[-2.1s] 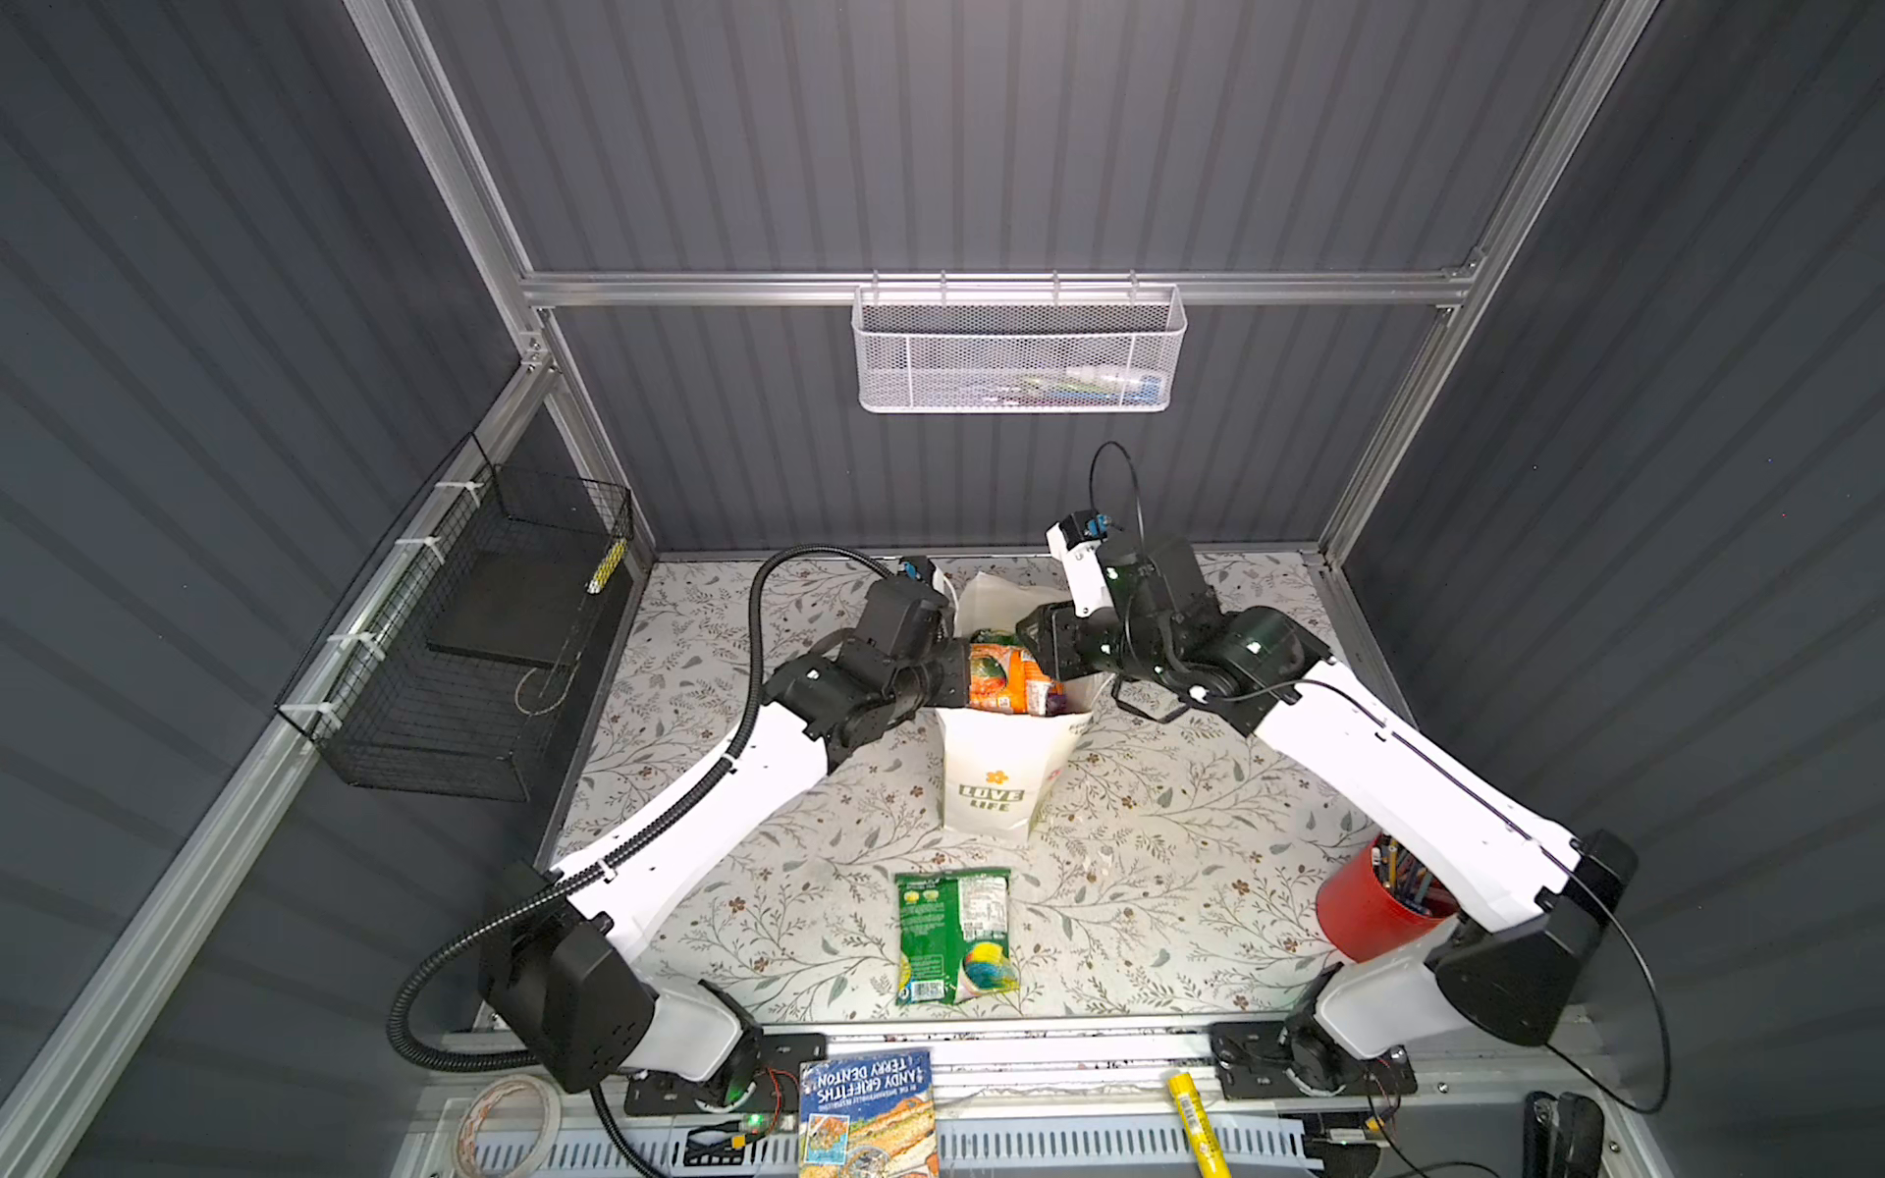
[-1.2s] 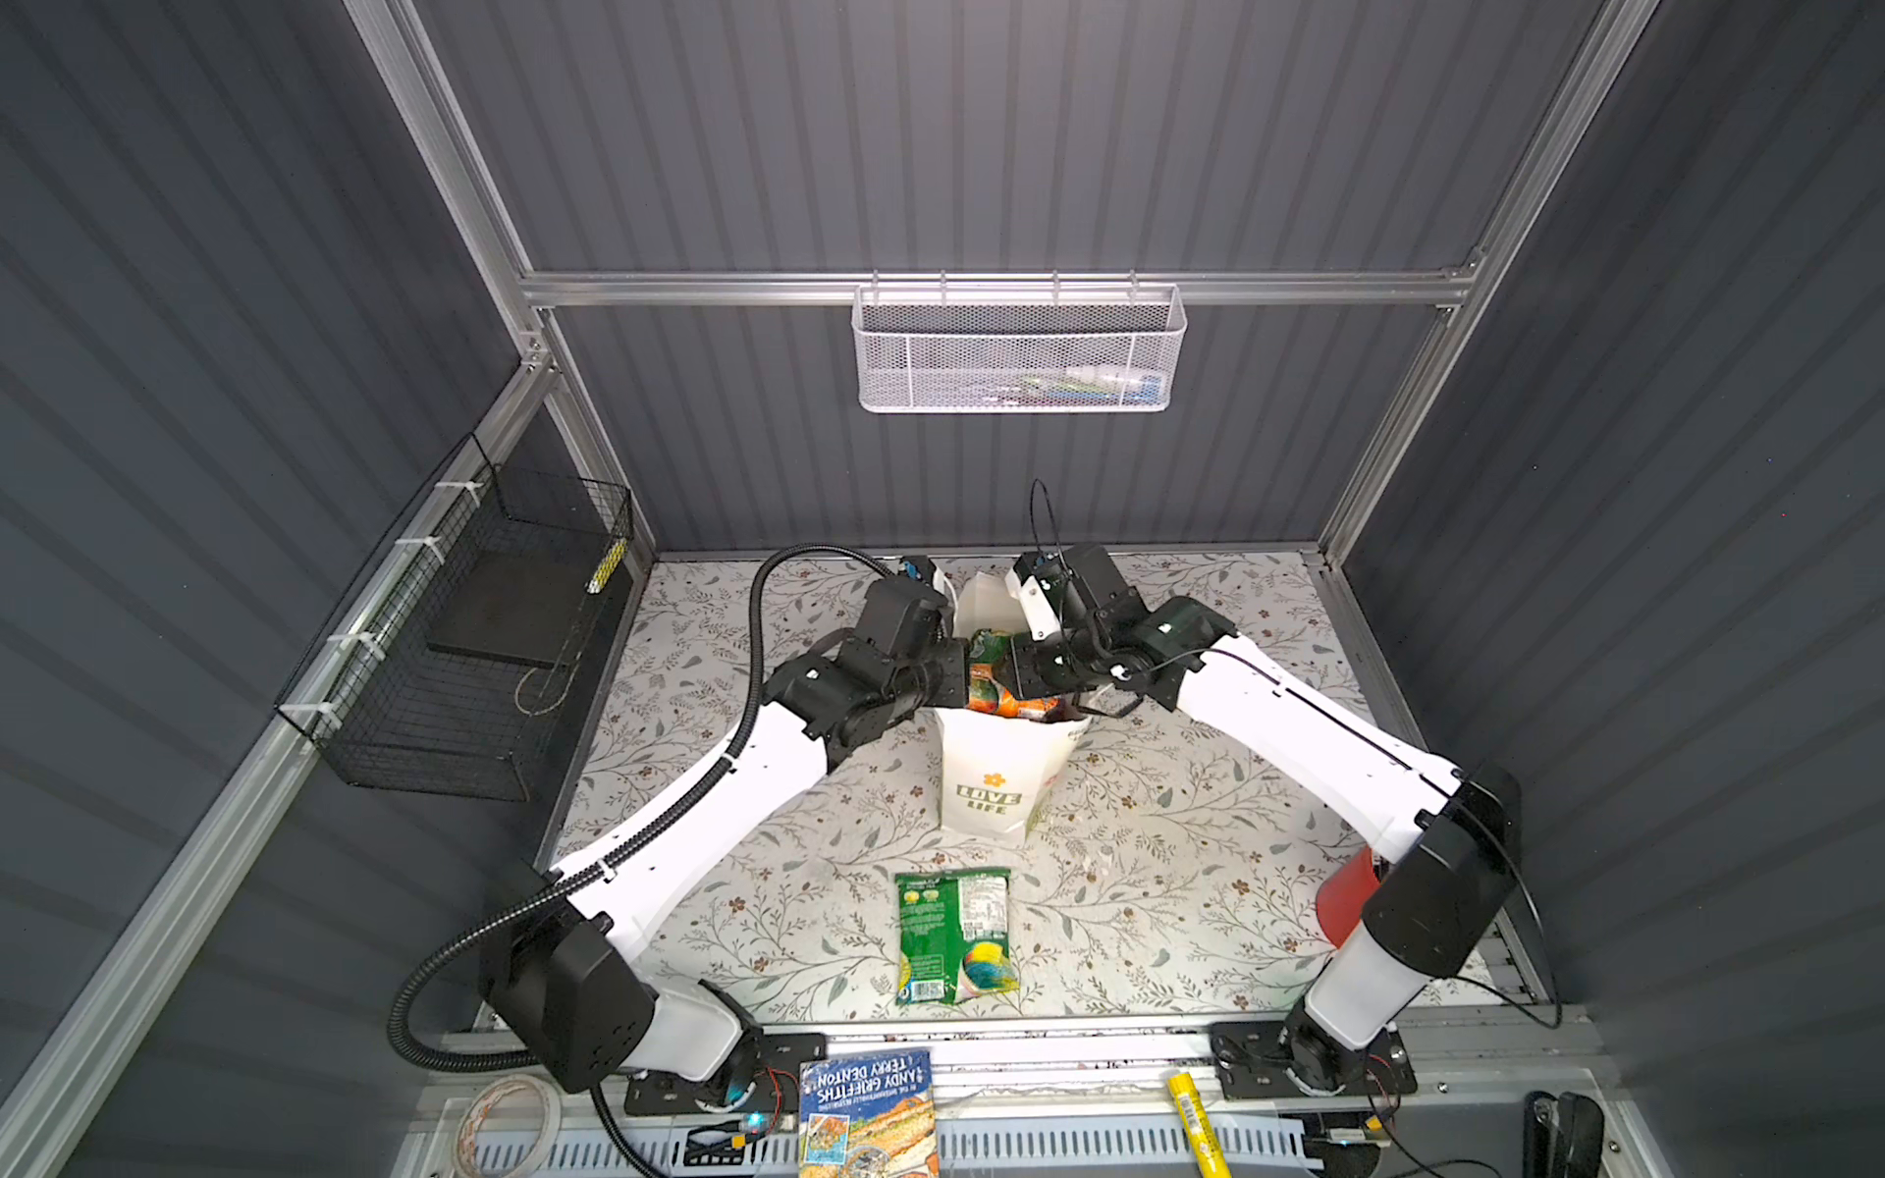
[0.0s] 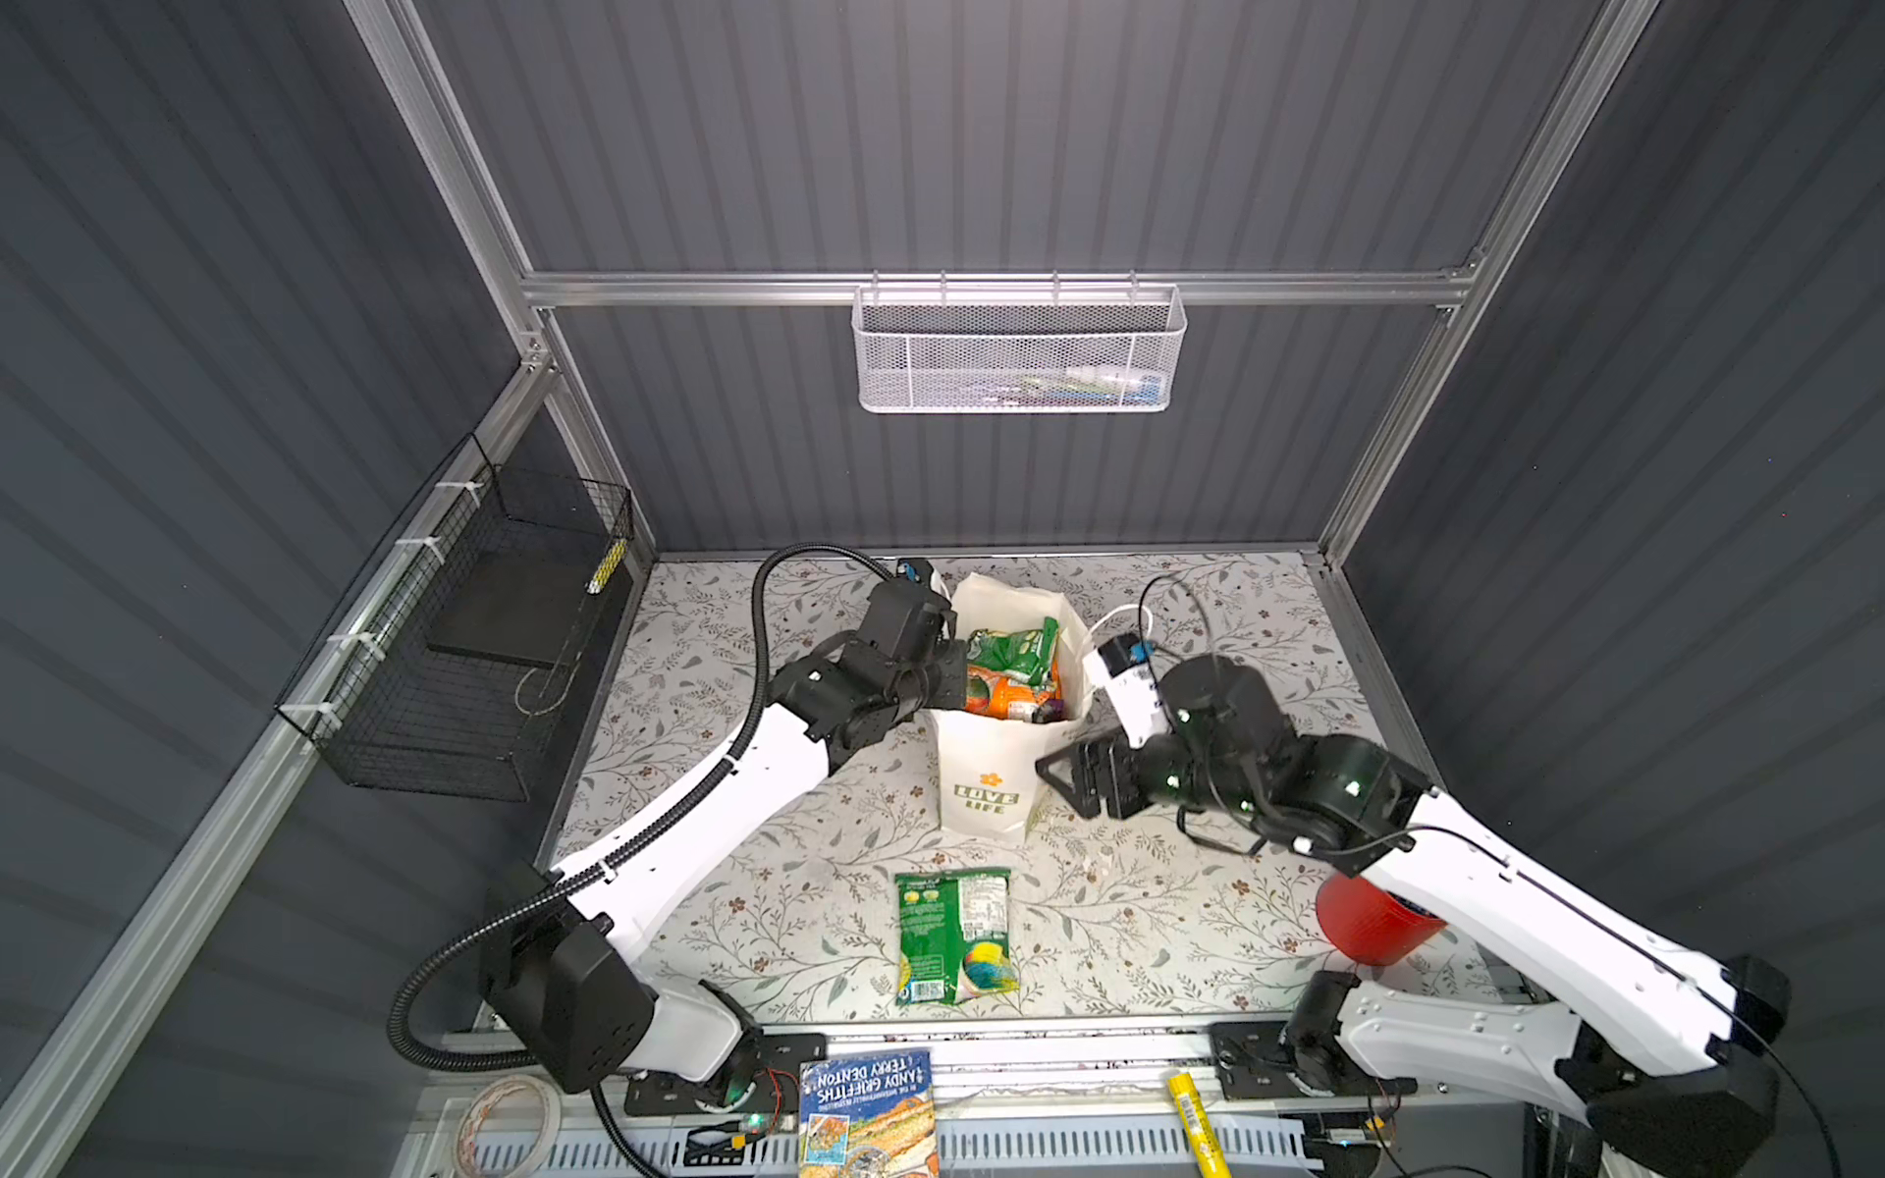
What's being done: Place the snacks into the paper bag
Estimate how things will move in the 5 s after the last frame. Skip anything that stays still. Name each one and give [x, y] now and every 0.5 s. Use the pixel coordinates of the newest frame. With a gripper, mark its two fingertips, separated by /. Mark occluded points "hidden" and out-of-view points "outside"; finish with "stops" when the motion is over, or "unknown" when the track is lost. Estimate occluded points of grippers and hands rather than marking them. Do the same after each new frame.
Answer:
green and yellow snack packet: [954, 934] [954, 934] [954, 934] [939, 948] [987, 922] [1106, 844] [1177, 764] [1188, 647] [1074, 579] [1025, 601] [998, 642]
robot's right gripper: [1037, 764]/[1083, 744] [1002, 890]/[1049, 868] [958, 893]/[999, 878] [961, 892]/[970, 889] [1012, 862]/[1012, 862] [1112, 798]/[1112, 798] [1192, 733]/[1192, 733] [1224, 610]/[1224, 610] [1099, 528]/[1099, 528] [1002, 571]/[1002, 571] [1023, 589]/[1040, 595]

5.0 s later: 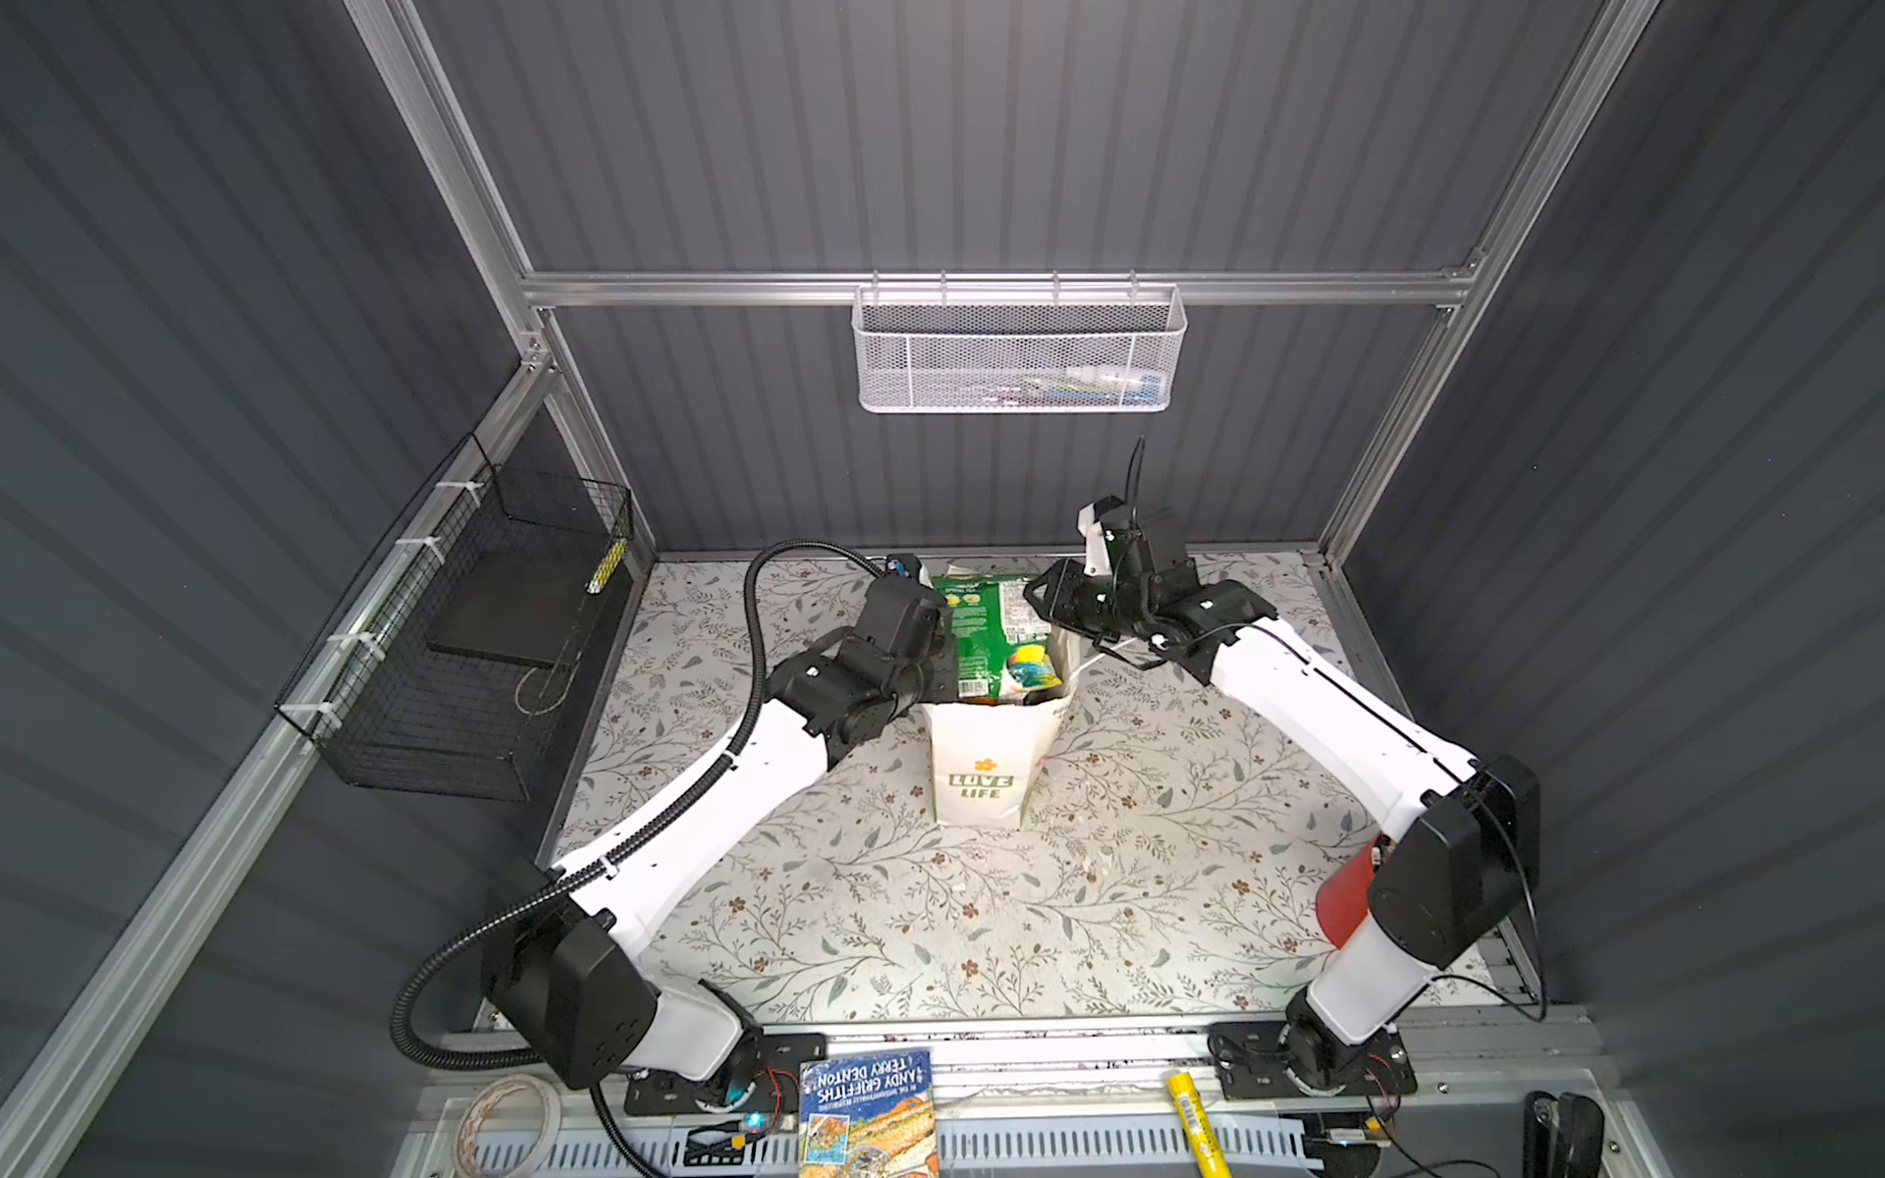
white paper bag: [995, 701] [995, 701] [995, 701] [995, 701] [995, 701] [995, 701] [995, 701] [1021, 668] [1055, 699] [1013, 737] [1007, 742]
green and yellow snack packet: [998, 642] [998, 655] [998, 667] [998, 668] [998, 665] [995, 663] [995, 663] [1022, 621] [1051, 665] [1005, 707] [998, 713]
robot's left gripper: [935, 655]/[936, 655] [934, 655]/[936, 655] [934, 655]/[936, 655] [912, 650]/[949, 652] [869, 627]/[950, 630] [884, 608]/[889, 608] [905, 600]/[906, 600] [980, 548]/[981, 548] [978, 586]/[979, 585] [933, 636]/[935, 636] [877, 624]/[951, 616]
robot's right gripper: [1023, 589]/[1040, 595] [976, 548]/[1009, 549] [958, 638]/[996, 640] [949, 606]/[1007, 605] [1118, 587]/[1185, 589] [1100, 634]/[1130, 639] [1092, 620]/[1093, 621] [1108, 562]/[1108, 562] [1139, 575]/[1139, 575] [1129, 649]/[1129, 649] [1125, 611]/[1155, 627]

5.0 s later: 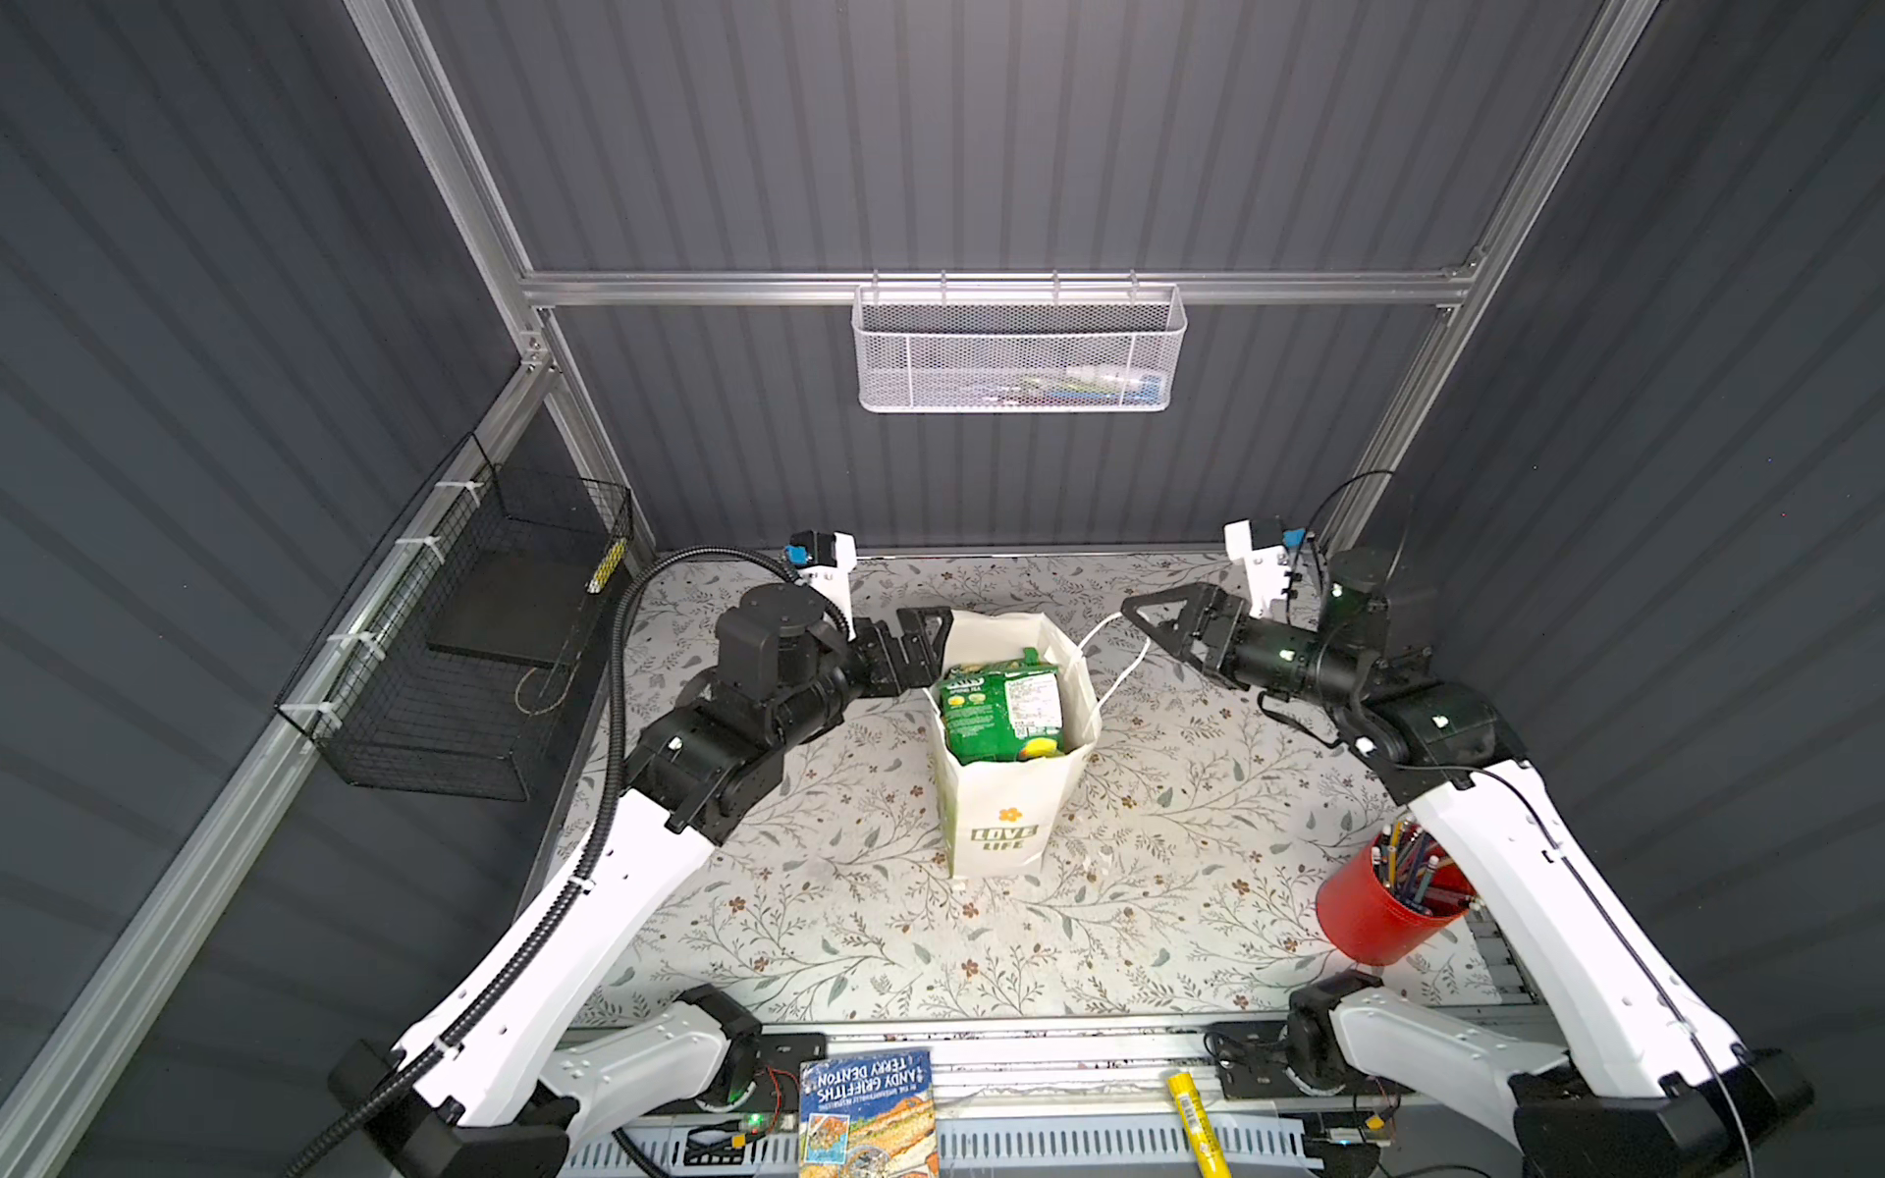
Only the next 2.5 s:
robot's left gripper: [877, 624]/[951, 616] [754, 645]/[840, 631] [691, 770]/[772, 741] [688, 762]/[761, 741] [679, 757]/[751, 732] [705, 718]/[775, 702]
robot's right gripper: [1125, 610]/[1155, 626] [1245, 632]/[1308, 642] [1249, 699]/[1324, 720] [1251, 711]/[1324, 729] [1232, 695]/[1304, 702] [1233, 685]/[1302, 688]

